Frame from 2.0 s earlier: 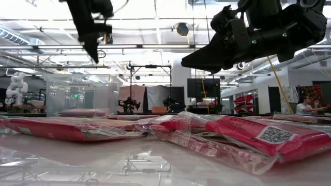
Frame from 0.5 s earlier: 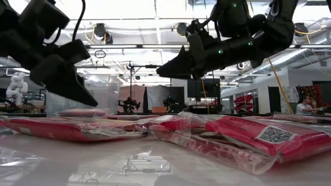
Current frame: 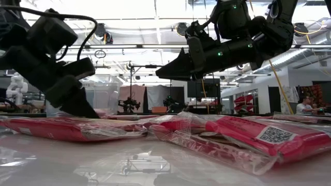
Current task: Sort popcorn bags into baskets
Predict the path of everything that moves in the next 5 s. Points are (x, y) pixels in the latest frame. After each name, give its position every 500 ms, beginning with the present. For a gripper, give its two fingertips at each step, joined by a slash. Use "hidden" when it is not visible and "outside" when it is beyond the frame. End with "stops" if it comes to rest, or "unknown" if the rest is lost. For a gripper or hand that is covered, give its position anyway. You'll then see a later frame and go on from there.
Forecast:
red popcorn bag: (132, 118) (139, 115) (141, 109) (146, 95) (150, 88) (151, 88) (150, 90) (149, 90) (151, 87) stops
robot's left gripper: (101, 121)/(101, 122) (107, 120)/(106, 121) (119, 100)/(119, 100) (126, 71)/(126, 72) (129, 61)/(129, 61) (130, 63)/(130, 63) (129, 67)/(129, 68) (122, 53)/(124, 56) (114, 46)/(117, 43) (128, 45)/(129, 33) (140, 73)/(140, 69)
robot's right gripper: (156, 74)/(159, 76) (156, 74)/(159, 76) (162, 77)/(165, 79) (157, 54)/(159, 60) (159, 60)/(156, 69) (151, 79)/(144, 89) (154, 88)/(153, 90) (163, 78)/(163, 78) (165, 77)/(165, 77) (161, 73)/(161, 73) (159, 84)/(159, 84)

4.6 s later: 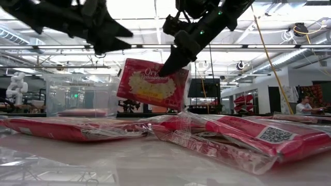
red popcorn bag: (154, 84) (153, 88) (152, 91) (147, 92) (141, 66) (143, 52) (143, 60) (142, 72) (135, 64) (115, 46) (101, 58)
robot's left gripper: (133, 48)/(134, 38) (140, 76)/(140, 72) (141, 84)/(141, 83) (135, 83)/(135, 82) (124, 52)/(124, 52) (128, 47)/(128, 46) (135, 34)/(133, 28) (142, 65)/(140, 61) (139, 62)/(139, 61) (114, 40)/(114, 39) (95, 48)/(95, 48)
robot's right gripper: (159, 75)/(160, 75) (159, 84)/(159, 84) (158, 84)/(158, 84) (163, 78)/(163, 79) (167, 67)/(169, 71) (159, 60)/(160, 62) (162, 70)/(163, 70) (163, 71)/(163, 71) (162, 69)/(162, 69) (162, 68)/(163, 70) (166, 74)/(167, 75)

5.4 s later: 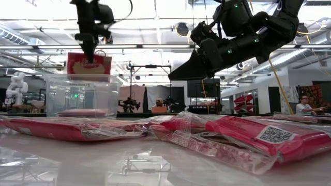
red popcorn bag: (89, 67) (84, 82) (82, 105) (81, 110) stops
robot's left gripper: (91, 63)/(91, 64) (87, 78)/(86, 78) (89, 80)/(88, 80) (95, 76)/(96, 76) (112, 57)/(112, 57) (122, 52)/(121, 51) (110, 55)/(110, 54) (108, 64)/(107, 64) (109, 62)/(109, 61) (133, 82)/(133, 81) (147, 119)/(147, 119)
robot's right gripper: (169, 77)/(169, 78) (169, 76)/(169, 78) (169, 76)/(169, 78) (169, 77)/(169, 78) (173, 84)/(173, 86) (175, 80)/(175, 83) (201, 99)/(200, 99) (229, 97)/(228, 94) (195, 98)/(194, 94) (198, 121)/(190, 111) (194, 122)/(183, 110)

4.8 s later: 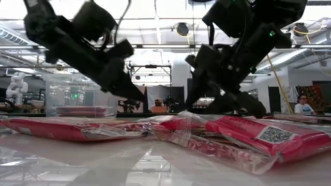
red popcorn bag: (169, 121) (170, 120) (169, 120) (166, 117) (169, 98) (175, 80) (179, 69) (172, 76) (164, 78) (150, 61) (137, 45)
robot's left gripper: (147, 102)/(148, 103) (151, 122)/(151, 122) (150, 124)/(150, 124) (148, 121)/(148, 121) (128, 98)/(128, 98) (121, 88)/(121, 88) (114, 71)/(113, 71) (128, 50)/(127, 45) (143, 69)/(140, 65) (144, 57)/(143, 56) (121, 41)/(121, 40)
robot's right gripper: (196, 121)/(185, 109) (194, 123)/(181, 111) (186, 131)/(174, 119) (171, 116)/(169, 113) (169, 88)/(169, 87) (173, 35)/(173, 36) (174, 44)/(174, 45) (166, 58)/(166, 58) (161, 59)/(161, 60) (157, 41)/(158, 44) (175, 10)/(176, 19)

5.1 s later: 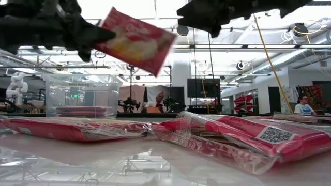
red popcorn bag: (134, 41) (126, 25) (123, 10) (122, 1) (125, 3) (140, 38) (141, 48) (142, 52) (139, 54) (120, 56) (97, 57)
robot's left gripper: (115, 35)/(114, 34) (106, 22)/(105, 20) (105, 9)/(104, 7) outside outside (114, 7)/outside (142, 20)/(141, 12) (146, 45)/(145, 41) (141, 47)/(141, 46) (117, 40)/(117, 40) (98, 42)/(98, 42)
robot's right gripper: (177, 14)/(178, 22) (165, 28)/(167, 37) (150, 12)/(154, 25) (144, 3)/(145, 6) (150, 11)/(150, 12) (162, 41)/(162, 41) (164, 49)/(164, 50) (164, 52)/(165, 53) (166, 53)/(168, 55) (172, 66)/(176, 67) (181, 64)/(184, 67)

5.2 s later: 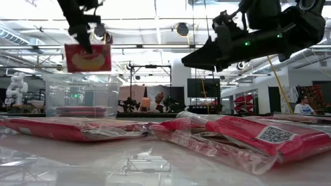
red popcorn bag: (88, 58) (86, 74) (84, 89) (83, 105) stops
robot's left gripper: (92, 54)/(91, 54) (85, 77)/(84, 77) (87, 77)/(87, 78) (114, 58)/(114, 58) (132, 53)/(132, 53) (129, 62)/(129, 62) (133, 70)/(133, 70) (134, 72)/(133, 71) (135, 70)/(135, 70) stops
robot's right gripper: (182, 60)/(184, 64) (182, 59)/(184, 62) (183, 60)/(184, 63) (185, 71)/(188, 74) (182, 78)/(183, 81) (194, 83)/(193, 86) (200, 105)/(197, 108) (201, 115)/(199, 118) (197, 100)/(196, 101) (202, 118)/(199, 119) (202, 120)/(202, 120)

